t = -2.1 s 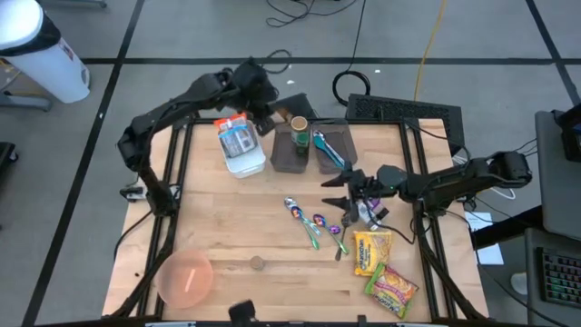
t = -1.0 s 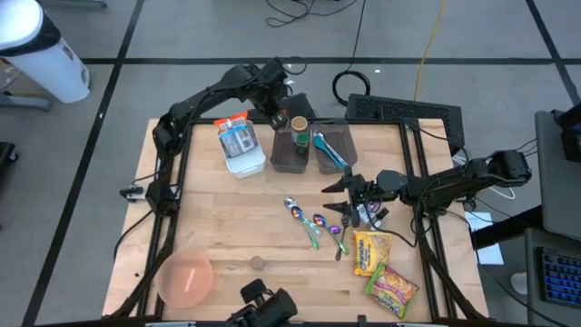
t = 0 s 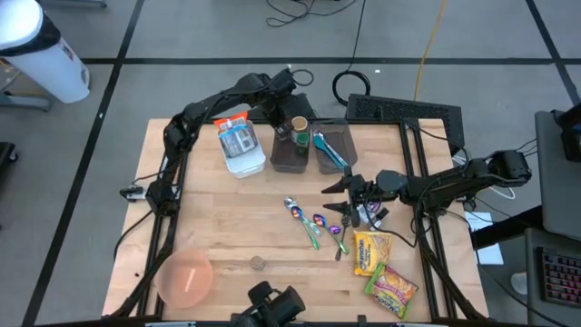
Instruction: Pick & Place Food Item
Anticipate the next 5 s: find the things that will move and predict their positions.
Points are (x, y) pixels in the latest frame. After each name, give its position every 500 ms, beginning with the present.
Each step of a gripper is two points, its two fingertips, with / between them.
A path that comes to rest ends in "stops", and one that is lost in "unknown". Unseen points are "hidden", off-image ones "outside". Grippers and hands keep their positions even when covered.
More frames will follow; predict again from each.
robot's left gripper: (280, 125)/(280, 125) (281, 128)/(281, 128) (281, 128)/(281, 129) (275, 119)/(280, 127) (279, 102)/(284, 110) (286, 143)/(289, 153) (303, 186)/(301, 197) (301, 197)/(299, 209) (301, 196)/(299, 208) (299, 184)/(300, 197) (295, 177)/(297, 188)
robot's right gripper: (323, 205)/(322, 193) (323, 205)/(322, 193) (323, 206)/(322, 193) (323, 206)/(322, 193) (323, 202)/(323, 190) (323, 203)/(324, 190) (323, 203)/(324, 190) (322, 200)/(323, 188) (314, 207)/(314, 195) (312, 202)/(313, 190) (319, 187)/(323, 174)

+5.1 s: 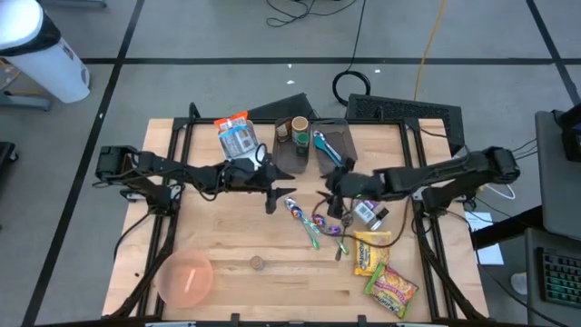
iridescent spoon: (330, 233) (330, 233) (332, 235) (332, 235) hidden hidden hidden (313, 227) stops
robot's left gripper: (296, 178)/(297, 189) (295, 179)/(296, 190) (295, 180)/(296, 191) (296, 178)/(297, 189) (296, 179)/(298, 189) (294, 195)/(294, 205) (295, 207)/(294, 218) (297, 209)/(295, 220) (299, 207)/(298, 217) (299, 211)/(298, 214) (298, 213)/(298, 213)
robot's right gripper: (317, 191)/(321, 179) (314, 221)/(318, 210) (320, 226)/(326, 216) (323, 222)/(327, 216) (326, 222)/(326, 221) (319, 211)/(319, 211) (301, 216)/(301, 216) (300, 216)/(300, 216) stops

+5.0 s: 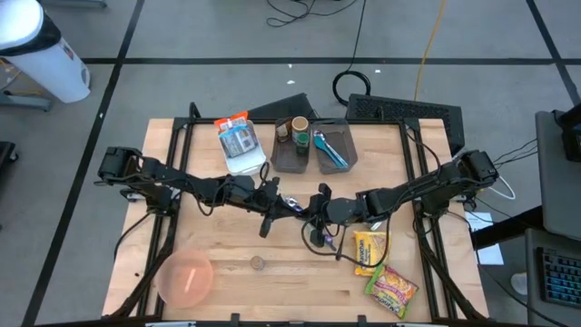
iridescent spoon: (310, 225) (310, 225) (312, 227) (312, 224) (314, 201) (314, 188) (314, 187) stops
robot's left gripper: (298, 213)/(298, 213) (298, 212)/(298, 212) (298, 211)/(298, 211) (297, 207)/(297, 207) (296, 190)/(296, 190) (296, 175)/(296, 175) (297, 175)/(297, 175) (297, 175)/(297, 175) (297, 175)/(297, 175) (297, 174)/(297, 176) (297, 170)/(300, 179)
robot's right gripper: (296, 217)/(296, 216) (295, 216)/(296, 215) (294, 220)/(296, 212) (295, 218)/(297, 205) (298, 211)/(301, 197) (308, 199)/(313, 187) (308, 194)/(313, 183) (310, 188)/(314, 180) (313, 184)/(313, 184) stops

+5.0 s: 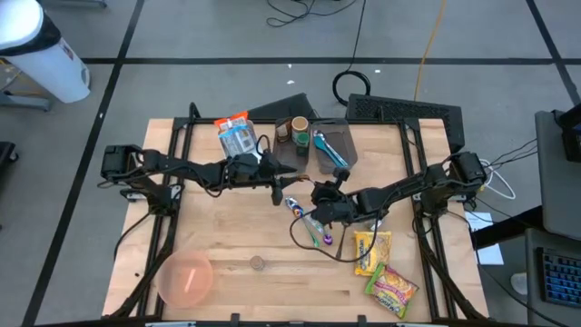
iridescent spoon: (317, 183) (326, 163) (333, 139) (332, 134) (330, 136) (327, 141) stops
robot's left gripper: (297, 170)/(300, 179) (297, 169)/(300, 180) (294, 160)/(296, 173) (276, 151)/(279, 164) stops
robot's right gripper: (315, 182)/(316, 182) (328, 162)/(328, 162) (333, 141)/(333, 141) (331, 133)/(331, 133) (329, 138)/(329, 138) (326, 143)/(326, 143) (327, 147)/(327, 147) stops

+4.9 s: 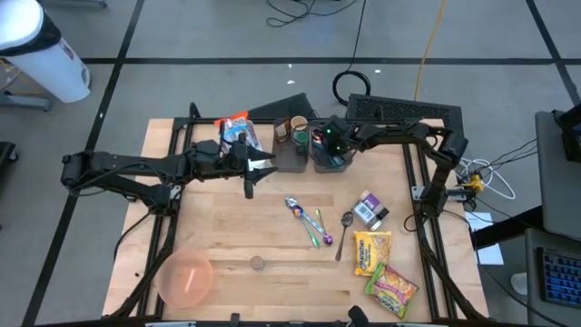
robot's left gripper: (276, 155)/(278, 167) (276, 156)/(278, 168) (276, 156)/(278, 168) (276, 156)/(278, 168) (276, 157)/(278, 169) (278, 158)/(280, 170) (292, 187)/(294, 198) (303, 205)/(303, 216) (297, 199)/(297, 210) (293, 201)/(291, 212) (298, 209)/(297, 220)
robot's right gripper: (326, 149)/(326, 149) (325, 148)/(325, 148) (323, 149)/(326, 147) (322, 138)/(327, 135) (335, 130)/(339, 125) (335, 182)/(335, 176) (338, 212)/(336, 205) (329, 220)/(328, 214) (328, 217)/(327, 210) (315, 220)/(314, 207) (315, 219)/(315, 206)

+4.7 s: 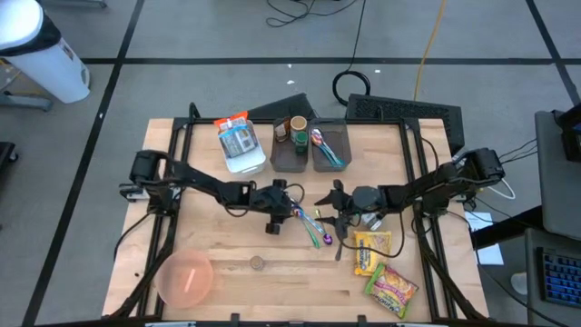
iridescent spoon: (306, 225) (306, 225) (310, 221) (315, 217) (318, 205) (320, 180) (318, 178) (317, 176) stops
robot's left gripper: (295, 205)/(293, 216) (300, 208)/(299, 219) (299, 209)/(299, 212) (299, 210)/(299, 210) (300, 192)/(300, 192) (301, 179)/(302, 179) (300, 171)/(300, 171) stops
robot's right gripper: (314, 219)/(314, 205) (315, 219)/(315, 206) (316, 219)/(315, 207) (316, 219)/(315, 207) (323, 212)/(324, 198) (326, 195)/(329, 183) (318, 186)/(319, 175) (318, 176)/(319, 165) (319, 173)/(320, 167) stops

